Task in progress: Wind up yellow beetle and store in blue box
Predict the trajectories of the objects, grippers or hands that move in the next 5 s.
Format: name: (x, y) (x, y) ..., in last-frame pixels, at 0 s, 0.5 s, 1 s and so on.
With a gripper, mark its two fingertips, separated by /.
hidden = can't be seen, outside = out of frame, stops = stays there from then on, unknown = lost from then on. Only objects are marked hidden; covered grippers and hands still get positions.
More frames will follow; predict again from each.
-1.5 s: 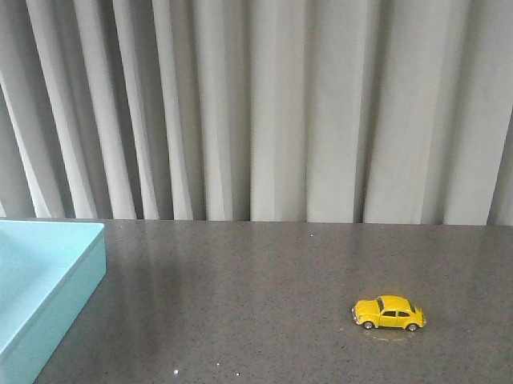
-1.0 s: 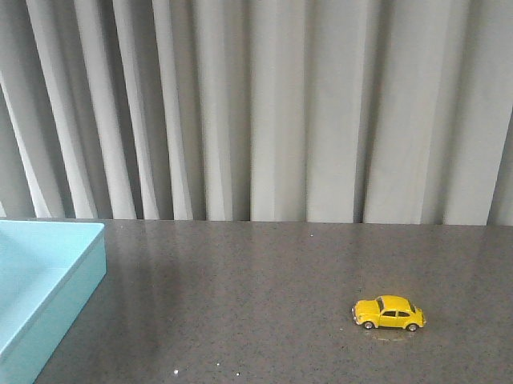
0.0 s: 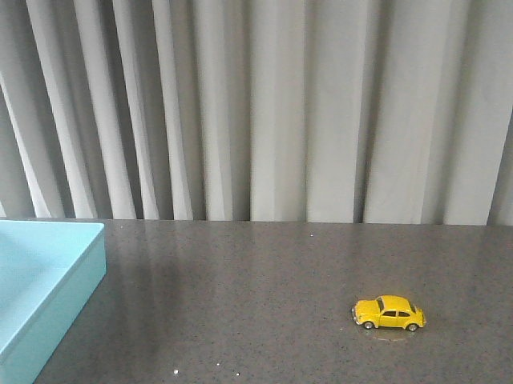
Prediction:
robot's right gripper: outside outside outside outside outside (455, 330)/(505, 325) (404, 293)/(446, 295) (382, 296)/(420, 299) (375, 308)/(411, 311) stops

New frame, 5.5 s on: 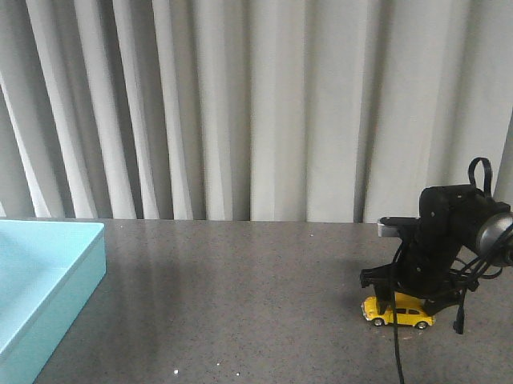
yellow toy beetle car: (398, 310) (473, 313) (436, 311) (399, 310) (190, 304) (132, 309) (131, 311) (131, 311) (131, 311) (131, 311) (126, 313)
robot's left gripper: outside outside outside outside outside outside outside (40, 268)/(64, 299) (120, 287)/(126, 318) (137, 293)/(139, 322) (142, 303)/(143, 327)
robot's right gripper: (388, 312)/(425, 313) (464, 312)/(504, 317) (486, 315)/outside (477, 266)/outside (431, 213)/(475, 209) (499, 348)/outside outside stops

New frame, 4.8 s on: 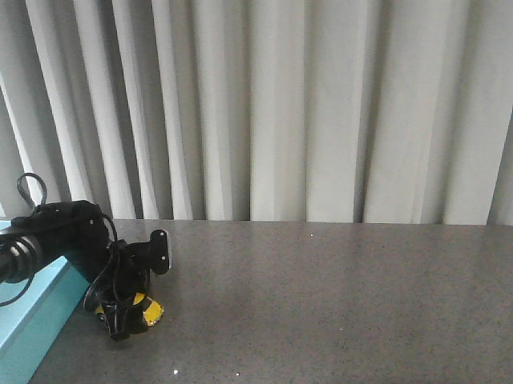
yellow toy beetle car: (130, 311) (119, 317) (113, 265) (25, 247) (1, 283) (1, 310) (7, 318) stops
robot's left gripper: (142, 298)/(143, 326) (141, 305)/(143, 326) (128, 246)/(138, 263) (6, 205)/(30, 215) outside outside/(7, 306) outside/(23, 288) outside/(35, 216) outside/(30, 301) outside outside

